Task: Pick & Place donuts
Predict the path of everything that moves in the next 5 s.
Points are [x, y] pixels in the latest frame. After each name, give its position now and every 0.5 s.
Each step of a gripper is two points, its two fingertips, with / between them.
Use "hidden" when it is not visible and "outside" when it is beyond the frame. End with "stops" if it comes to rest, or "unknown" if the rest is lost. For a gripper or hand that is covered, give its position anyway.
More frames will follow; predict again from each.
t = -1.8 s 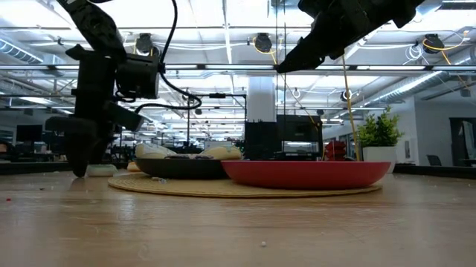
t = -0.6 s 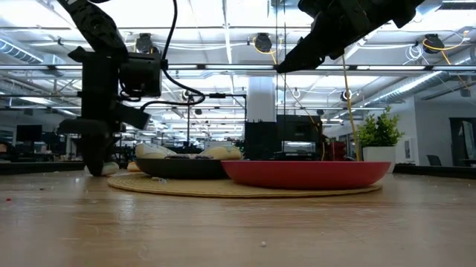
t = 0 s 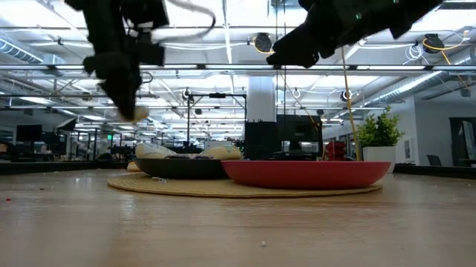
donut with pale green icing: [131, 114] [184, 103] [196, 102] [197, 101] [199, 100] [200, 99] [196, 100] [197, 100] [198, 99] [199, 99] [193, 101]
robot's left gripper: [135, 123]/[133, 123] [185, 112]/[184, 113] [197, 110]/[196, 112] [196, 108]/[195, 110] [196, 109]/[194, 110] [203, 107]/[201, 108] [198, 109]/[196, 110] [198, 109]/[196, 110] [203, 107]/[201, 108] [201, 108]/[199, 109] [193, 111]/[191, 111]
robot's right gripper: [271, 48]/[268, 58] [240, 73]/[240, 79] [218, 92]/[221, 96] [208, 89]/[212, 93] [209, 91]/[211, 95] [199, 107]/[202, 108] [200, 106]/[203, 107] [198, 101]/[201, 103] stops

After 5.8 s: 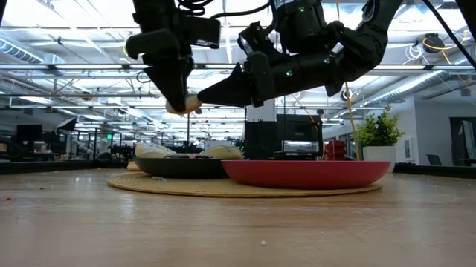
donut with pale green icing: [184, 104] [190, 103] [190, 103] [190, 105] [232, 113] [303, 123] [351, 136] [361, 155] [363, 159] stops
robot's left gripper: [185, 113]/[183, 114] [193, 111]/[191, 112] [193, 111]/[192, 111] [209, 105]/[208, 106] [216, 59]/[219, 52] [200, 58]/[207, 53] [205, 55]/[212, 51] [204, 55]/[212, 51] [201, 59]/[209, 55] [176, 82]/[187, 83] [134, 121]/[153, 122]
robot's right gripper: [198, 99]/[200, 100] [198, 99]/[200, 100] [200, 102]/[200, 102] [200, 102]/[200, 103] [226, 117]/[226, 117] [331, 110]/[330, 110] [354, 143]/[354, 143] [360, 162]/[351, 162] [365, 150]/[334, 154] [344, 61]/[317, 76] [348, 18]/[320, 35]

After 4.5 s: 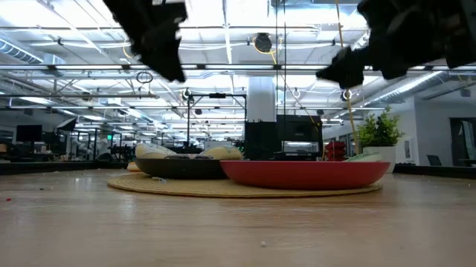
donut with orange icing: [138, 167] [138, 167] [138, 167] [138, 167] [138, 167] [138, 166] [147, 154] [187, 106] [214, 81] [211, 87] [206, 88]
robot's left gripper: [176, 82]/[187, 83] [134, 121]/[153, 122] [128, 156]/[150, 158] [127, 168]/[144, 174] [126, 170]/[144, 175] [130, 172]/[139, 174] [143, 160]/[146, 161] [186, 111]/[186, 112] [216, 79]/[216, 78] [209, 89]/[209, 89] [207, 91]/[207, 91]
robot's right gripper: [344, 61]/[317, 76] [348, 18]/[320, 35] [349, 24]/[321, 38] [349, 24]/[321, 38] [349, 24]/[321, 38] [348, 24]/[321, 38] [343, 28]/[319, 41] [322, 39]/[306, 50] [263, 73]/[260, 78] [234, 84]/[236, 86] [211, 88]/[214, 91]

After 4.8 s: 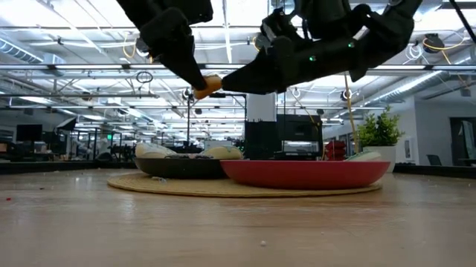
donut with orange icing: [207, 87] [205, 89] [206, 89] [207, 88] [207, 89] [246, 85] [285, 82] [324, 100] [351, 147] [342, 149] [344, 156]
robot's left gripper: [207, 90]/[207, 90] [204, 92]/[204, 92] [206, 91]/[206, 91] [207, 90]/[207, 90] [208, 90]/[208, 90] [209, 58]/[209, 57] [208, 48]/[208, 47] [207, 53]/[207, 53] [208, 58]/[208, 57] [208, 59]/[208, 58] [203, 64]/[204, 63]
robot's right gripper: [221, 84]/[224, 87] [209, 87]/[212, 90] [208, 82]/[210, 84] [209, 85]/[211, 86] [210, 87]/[210, 87] [219, 97]/[219, 97] [260, 88]/[260, 88] [328, 95]/[327, 95] [352, 143]/[351, 144] [352, 147]/[340, 147] [359, 149]/[337, 148]

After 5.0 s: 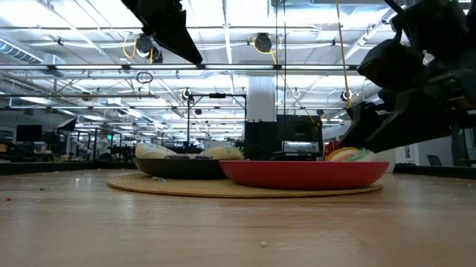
donut with yellow icing: hidden hidden hidden hidden hidden hidden hidden hidden hidden [240, 108] [275, 87]
robot's left gripper: [203, 64]/[204, 63] [215, 53]/[216, 52] [213, 99]/[214, 98] [205, 129]/[212, 128] [207, 161]/[211, 167] [206, 166]/[209, 170] [214, 167]/[215, 172] [215, 172]/[216, 175] [214, 165]/[215, 168] [238, 114]/[239, 115] [278, 87]/[280, 90]
robot's right gripper: [359, 149]/[337, 148] [352, 78]/[331, 88] [378, 33]/[354, 49] [373, 43]/[354, 54] [374, 47]/[355, 58] [374, 48]/[355, 59] [374, 49]/[356, 59] [374, 48]/[356, 60] [374, 48]/[355, 59] [373, 52]/[355, 64] [342, 77]/[334, 82]

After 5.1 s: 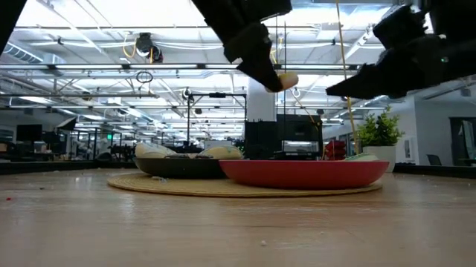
donut with yellow icing: [282, 82] [283, 93] [277, 99] [276, 99] [278, 99] [281, 102] [289, 120] [298, 139] [305, 153] [307, 156] hidden
robot's left gripper: [279, 88]/[280, 91] [280, 100]/[282, 103] [274, 104]/[275, 107] [273, 105]/[275, 107] [275, 105]/[276, 107] [278, 103]/[280, 105] [268, 105]/[277, 108] [275, 67]/[282, 58] [287, 55]/[295, 43] [245, 59]/[254, 43] [237, 63]/[244, 47]
robot's right gripper: [334, 84]/[327, 88] [298, 95]/[296, 95] [285, 103]/[283, 103] [281, 103]/[281, 104] [281, 102]/[280, 103] [281, 102]/[281, 103] [282, 107]/[282, 107] [298, 138]/[297, 138] [311, 158]/[310, 157] [314, 162]/[313, 161] [317, 155]/[312, 153]

